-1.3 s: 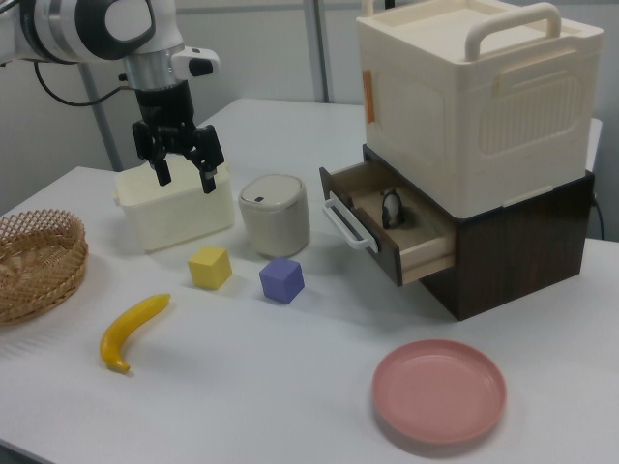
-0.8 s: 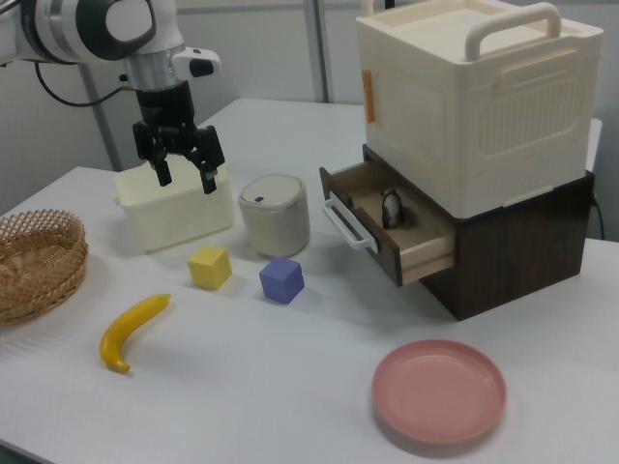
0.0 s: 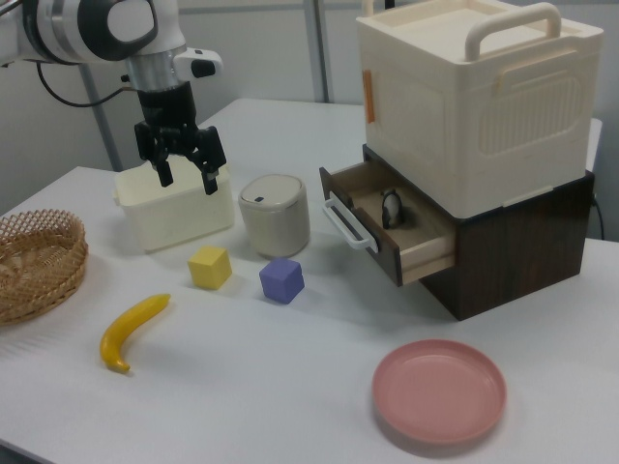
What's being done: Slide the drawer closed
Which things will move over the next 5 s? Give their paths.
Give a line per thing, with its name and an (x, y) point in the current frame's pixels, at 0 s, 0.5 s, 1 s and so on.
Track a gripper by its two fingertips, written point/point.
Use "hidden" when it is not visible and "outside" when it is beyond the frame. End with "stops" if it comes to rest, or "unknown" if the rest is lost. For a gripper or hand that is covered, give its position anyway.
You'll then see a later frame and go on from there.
wooden drawer with white handle: (387, 218) (387, 218) (387, 218) (387, 218) (387, 218) (388, 218) (391, 217) (400, 215) (428, 206) (432, 205) (436, 204)
gripper: (211, 192)/(171, 185) (205, 196)/(179, 192) (193, 197)/(192, 197) (200, 204)/(200, 204) (248, 236)/(248, 236) (300, 251)/(300, 251) (330, 250)/(329, 250) (347, 249)/(347, 248) (385, 226)/(385, 226) (390, 219)/(390, 219) (377, 211)/(377, 211)

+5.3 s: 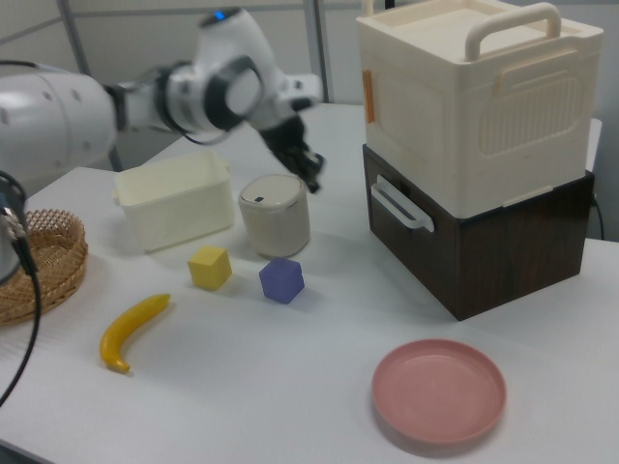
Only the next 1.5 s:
gripper: (316, 191)/(316, 191) (224, 184)/(224, 184) (193, 180)/(174, 177) (193, 172)/(150, 167)

